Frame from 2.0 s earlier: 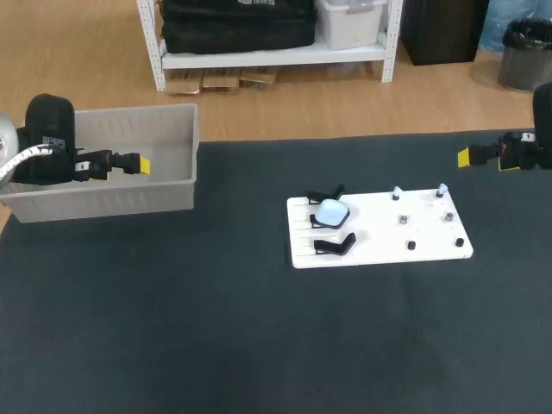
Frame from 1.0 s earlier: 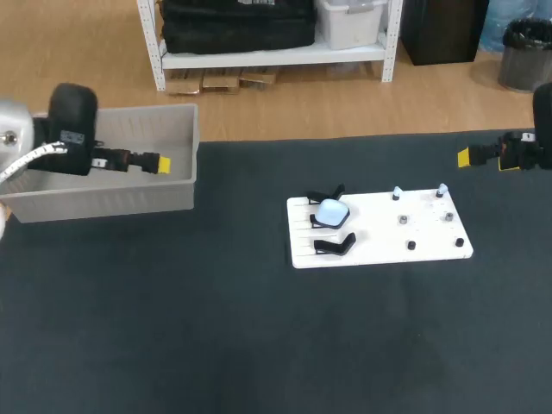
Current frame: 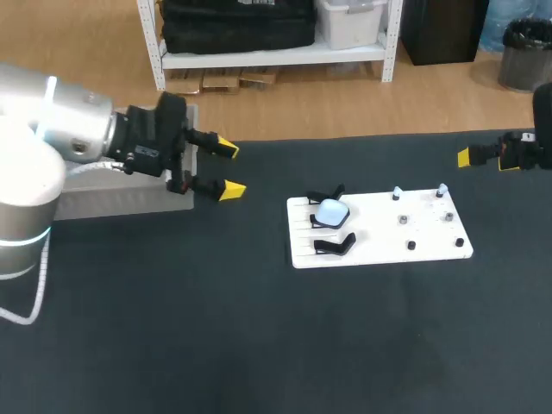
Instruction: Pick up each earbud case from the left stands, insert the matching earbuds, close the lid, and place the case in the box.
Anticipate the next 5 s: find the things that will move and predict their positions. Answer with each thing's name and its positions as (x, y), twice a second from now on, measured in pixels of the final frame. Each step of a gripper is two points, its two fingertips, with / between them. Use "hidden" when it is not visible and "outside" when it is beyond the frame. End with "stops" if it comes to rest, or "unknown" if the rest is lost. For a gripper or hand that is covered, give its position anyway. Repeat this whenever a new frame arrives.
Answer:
light blue earbud case: (332, 212) (332, 212) (332, 212) (332, 212) (332, 212) (332, 212) (332, 212) (332, 212) (332, 211) (332, 204) (331, 197)
robot's left gripper: (235, 153)/(241, 189) (260, 169)/(261, 203) (276, 184)/(276, 219) (298, 193)/(297, 225) (311, 205)/(310, 222) (317, 207)/(316, 222) (322, 209)/(321, 221) (326, 210)/(325, 221) (329, 212)/(328, 222) (329, 212)/(329, 220) (330, 203)/(329, 212)

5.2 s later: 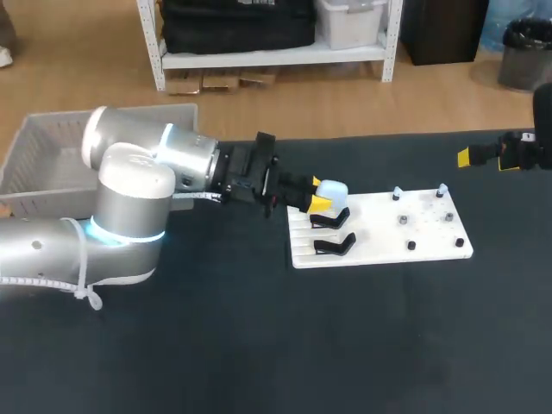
light blue earbud case: (331, 194) (333, 189) (335, 186) (340, 186) (347, 191) (349, 193) (351, 198) stops
robot's left gripper: (330, 194)/(329, 203) (333, 184)/(333, 195) (332, 185)/(333, 195) (338, 185)/(339, 196) (345, 189)/(346, 200) (348, 193)/(349, 204) (350, 197)/(351, 208) stops
robot's right gripper: (462, 164)/(499, 167) (462, 164)/(499, 167) (462, 164)/(499, 167) (462, 164)/(499, 167) (452, 171)/(489, 172) (422, 196)/(455, 186) (401, 211)/(435, 199) (385, 218)/(419, 205) (366, 216)/(401, 205) (357, 213)/(392, 203) (357, 206)/(394, 199)

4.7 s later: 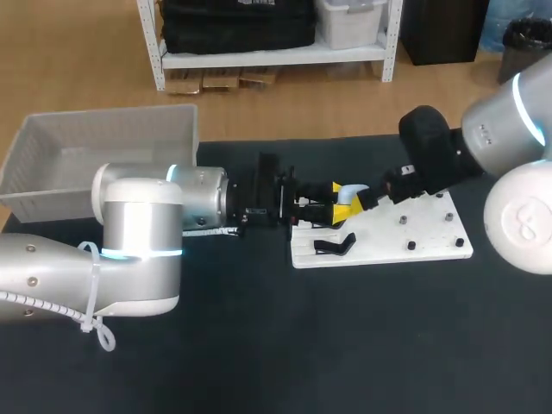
light blue earbud case: (354, 198) (354, 197) (354, 194) (349, 202) (346, 207) stops
robot's left gripper: (354, 197)/(355, 208) (354, 197)/(354, 207) (354, 197)/(354, 208) (346, 206)/(347, 217) (345, 210)/(345, 221) stops
robot's right gripper: (356, 210)/(393, 201) (358, 203)/(394, 197) (362, 183)/(399, 176) (407, 182)/(445, 165) (426, 197)/(466, 173) (424, 198)/(459, 178) (429, 198)/(460, 183) (435, 195)/(454, 187) (435, 194)/(453, 187) (437, 195)/(453, 189) (438, 196)/(451, 191)

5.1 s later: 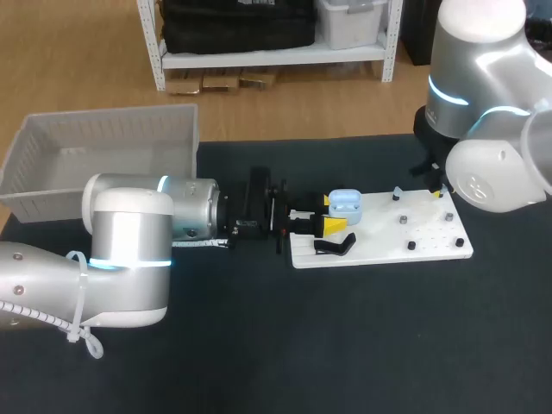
light blue earbud: (442, 189) (444, 187) (448, 179) (449, 174) (437, 181) (430, 192) (414, 191) (391, 187) (376, 188) (367, 190) (360, 192)
robot's right gripper: (438, 196)/(451, 191) (441, 195)/(449, 192) (445, 182)/(453, 178) (446, 174)/(455, 170) (426, 177)/(436, 173) (424, 202)/(433, 198) (415, 198)/(425, 196) (385, 197)/(396, 198) (379, 192)/(390, 194) (358, 198)/(368, 202) (355, 195)/(364, 200)

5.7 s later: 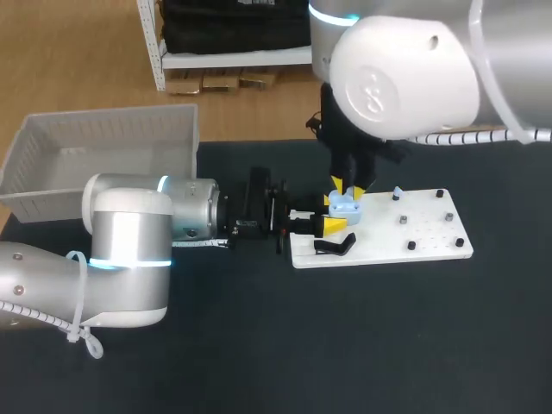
light blue earbud: (349, 194) (349, 196) (349, 198) (350, 200) (350, 202) (351, 204) stops
robot's right gripper: (349, 196)/(358, 200) (349, 197)/(358, 201) (348, 200)/(357, 204) (351, 201)/(359, 205) (350, 202)/(359, 206) (350, 205)/(359, 209) (346, 196)/(365, 205) (361, 174)/(382, 184) (407, 164)/(431, 171) (401, 181)/(428, 187) (393, 188)/(416, 192)

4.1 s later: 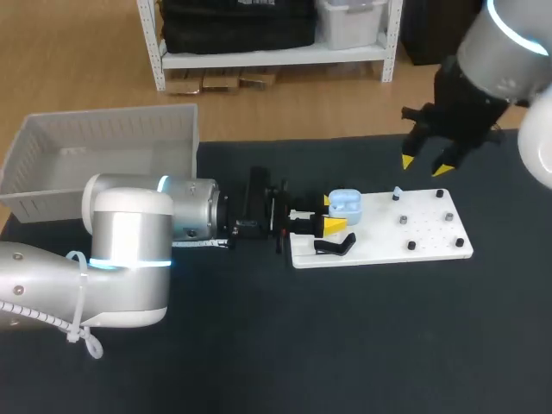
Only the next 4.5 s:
light blue earbud: (398, 192) (398, 192) (398, 192) (398, 192) (398, 192) (398, 192) (398, 192) (400, 171) (393, 166) (387, 171)
robot's right gripper: (409, 168)/(433, 174) (395, 181)/(426, 188) (395, 191)/(417, 194) (391, 192)/(409, 195) (393, 194)/(408, 196) (395, 196)/(406, 198) (396, 196)/(404, 197) (400, 176)/(408, 178) (388, 162)/(397, 162) (382, 176)/(392, 176)

